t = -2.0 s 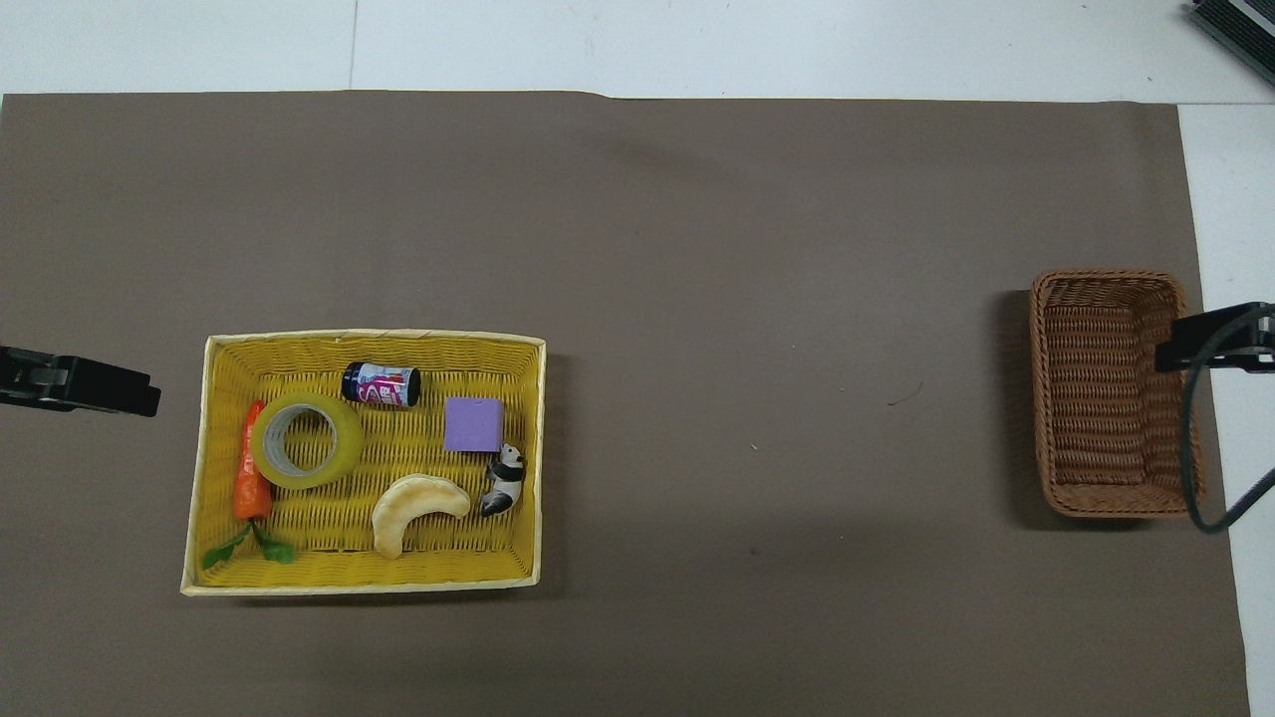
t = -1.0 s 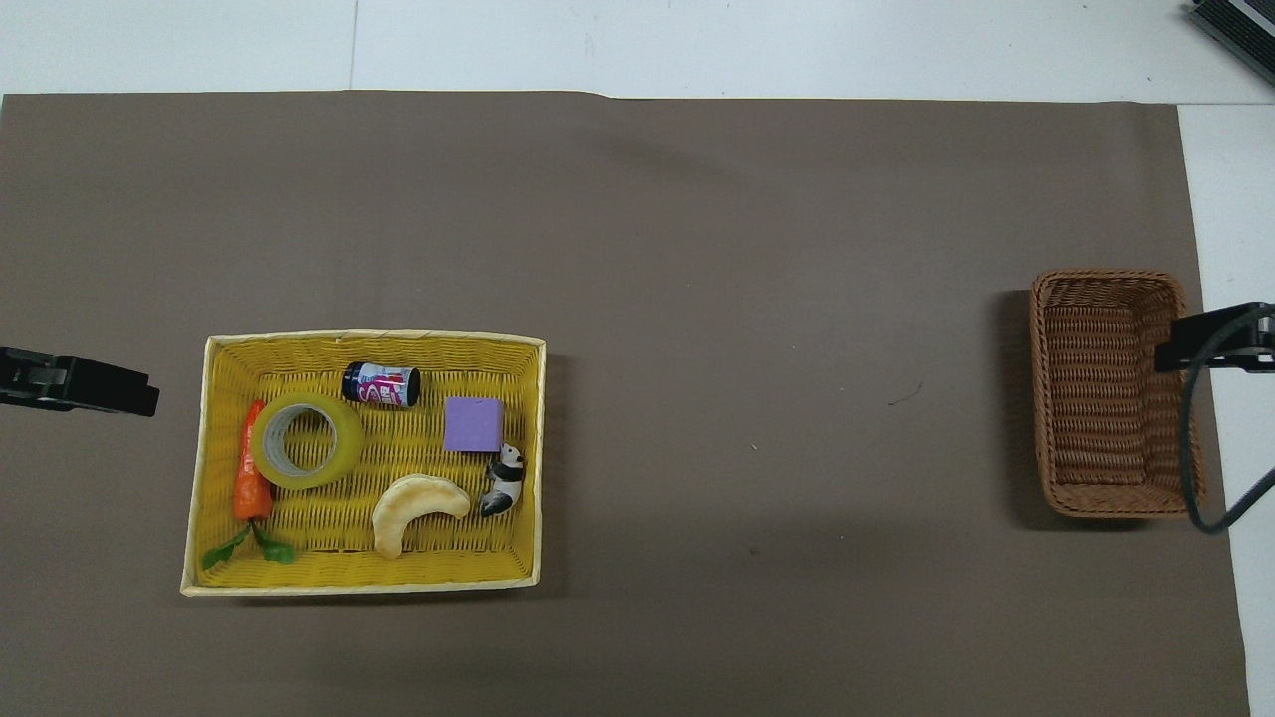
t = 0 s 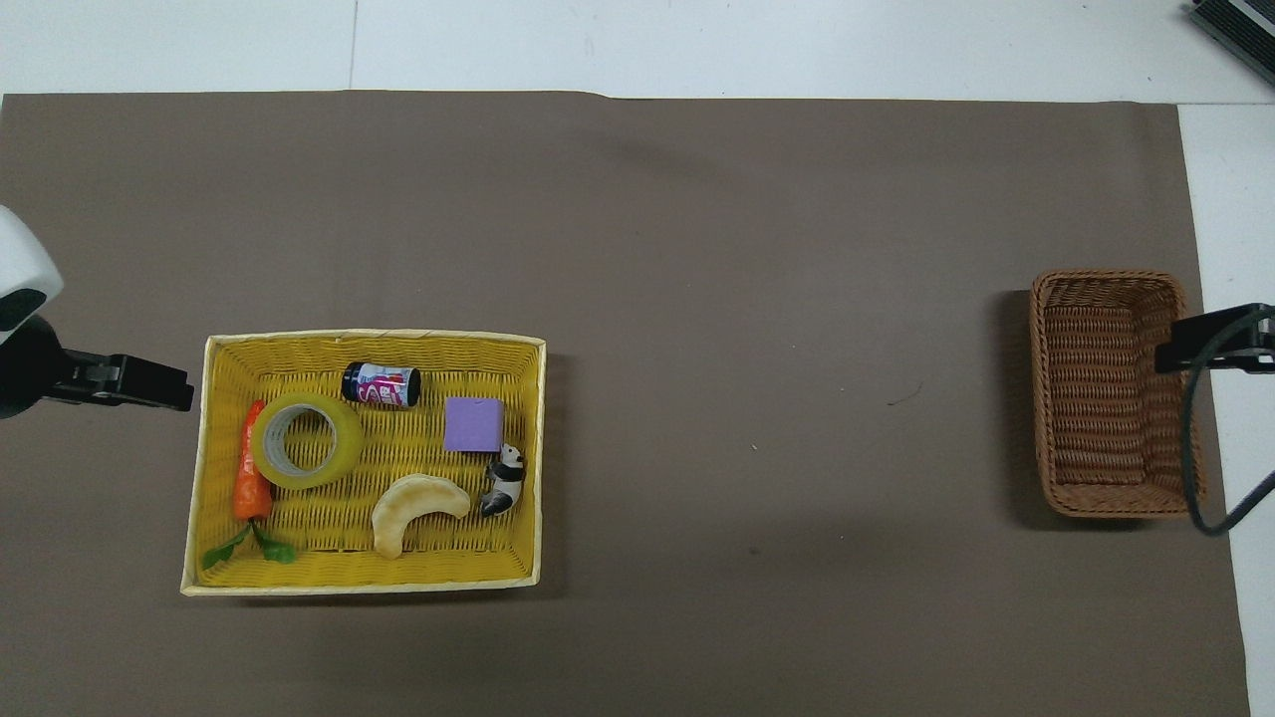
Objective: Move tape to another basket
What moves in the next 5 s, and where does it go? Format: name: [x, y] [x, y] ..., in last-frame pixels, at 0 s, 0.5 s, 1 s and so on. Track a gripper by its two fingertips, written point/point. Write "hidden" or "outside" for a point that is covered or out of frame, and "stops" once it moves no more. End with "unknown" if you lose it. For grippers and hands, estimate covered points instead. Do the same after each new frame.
yellow tape roll: [307, 440] [307, 440] [307, 440] [308, 440] [316, 440] [319, 439] [299, 415] [347, 399] [560, 423] [711, 436] [807, 435]
robot's left gripper: [188, 391]/[88, 388] [211, 397]/[120, 402] [261, 414]/[189, 417] [307, 431]/[257, 432] [299, 437]/[279, 438] [289, 431]/[272, 432] [268, 413]/[249, 413] [371, 406]/[351, 408] [552, 426]/[532, 430] [678, 437]/[658, 442] [771, 435]/[750, 440]
robot's right gripper: outside/[1165, 359] outside/[1165, 359] outside/[1165, 359] outside/[1165, 359] outside/[1165, 359] outside/[1165, 359] outside/[1165, 360] [1223, 368]/[1120, 369] [1081, 370]/[1003, 371] [932, 399]/[874, 407] [886, 419]/[841, 434]

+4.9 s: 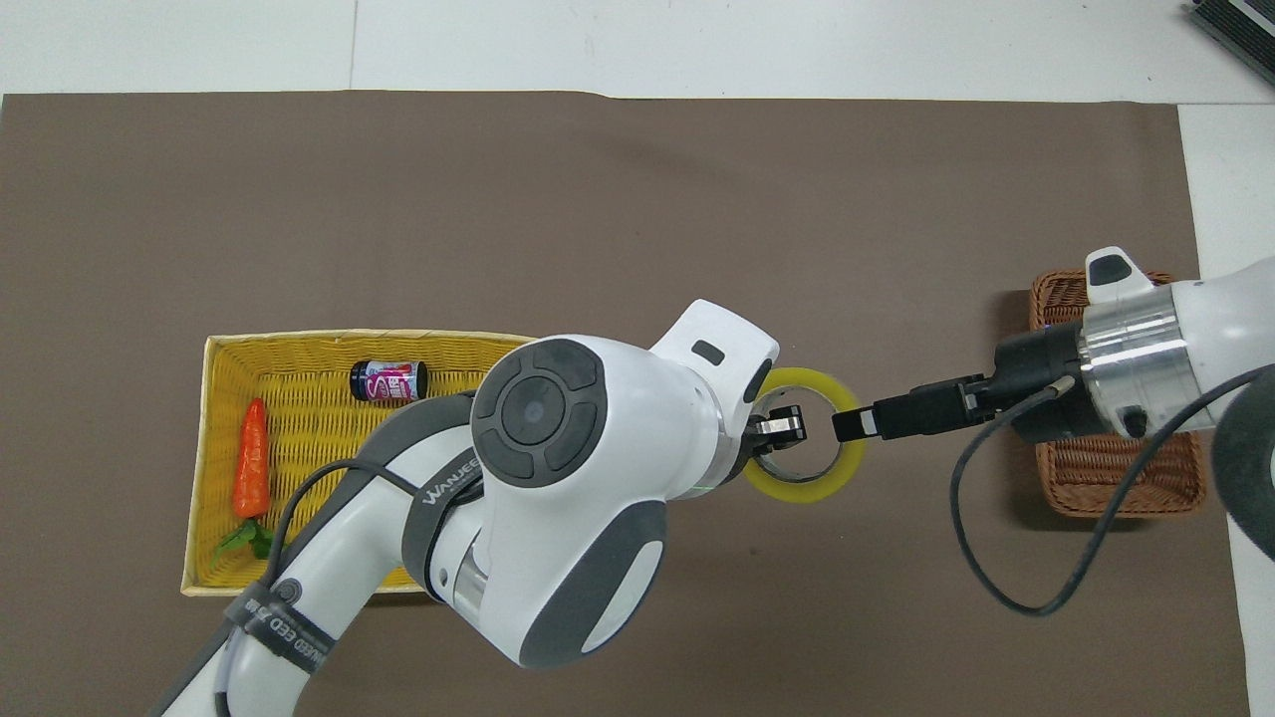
yellow tape roll: [801, 434] [829, 438] [875, 450] [901, 447] [918, 435] [1075, 438] [1168, 409] [1137, 401] [1127, 400] [1117, 402] [1112, 397]
robot's left gripper: [762, 436]/[741, 440] [799, 440]/[776, 444] [846, 451]/[823, 456] [859, 428]/[806, 443] [847, 413]/[749, 458] [693, 400]/[601, 433] [478, 343]/[389, 366] [303, 328]/[212, 332] [162, 348]/[55, 336] [100, 379]/outside [96, 380]/outside
robot's right gripper: [887, 417]/[840, 429] [898, 412]/[859, 437] [902, 419]/[876, 435] [893, 438]/[893, 438] [920, 431]/[920, 431] [1076, 441]/[1076, 441] [1163, 411]/[1163, 411] [1132, 401]/[1132, 401] [1116, 403]/[1116, 403] [1111, 401]/[1111, 401] [1122, 395]/[1107, 397]

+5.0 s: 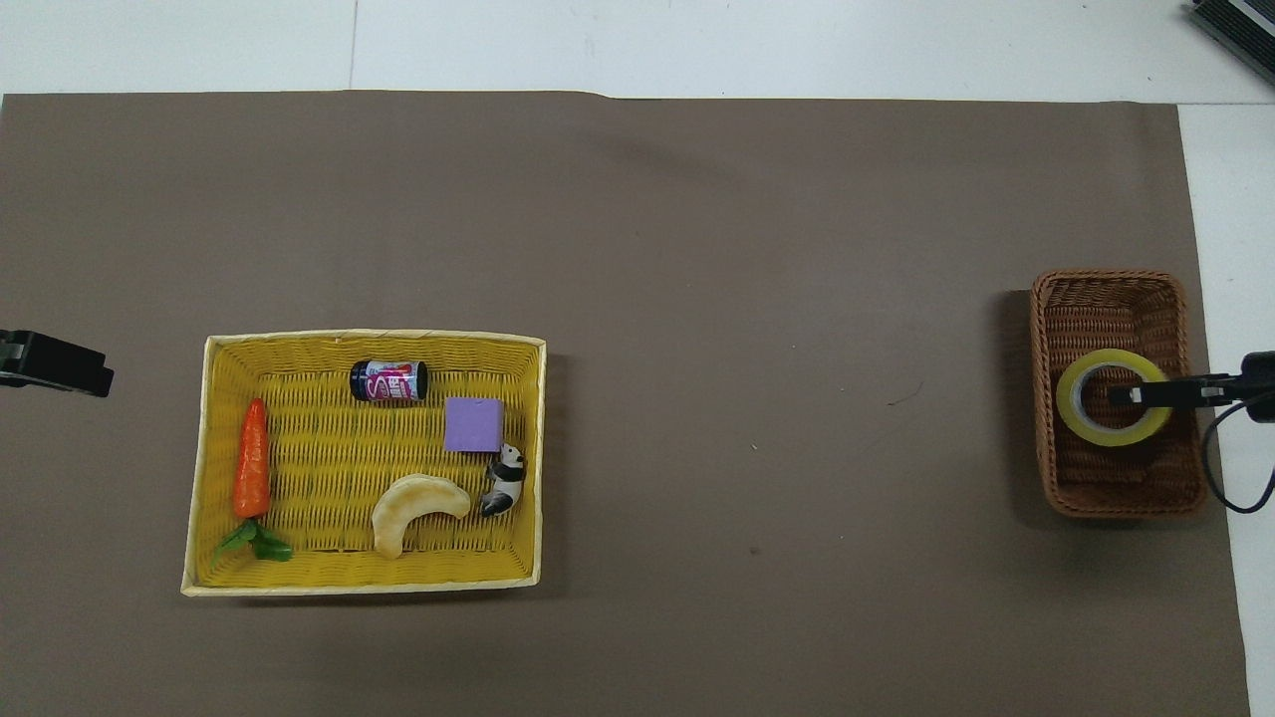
robot's right gripper: [1125, 394]/[1108, 396] [1194, 339]/[1157, 335] [1239, 279]/[1174, 275] [1224, 289]/[1142, 279] [1222, 300]/[1132, 283] [1253, 337]/[1151, 317] [1251, 360]/[1135, 343] [1243, 356]/[1129, 340] [1266, 380]/[1149, 366] [1265, 385]/[1147, 379] [1265, 384]/[1147, 380]

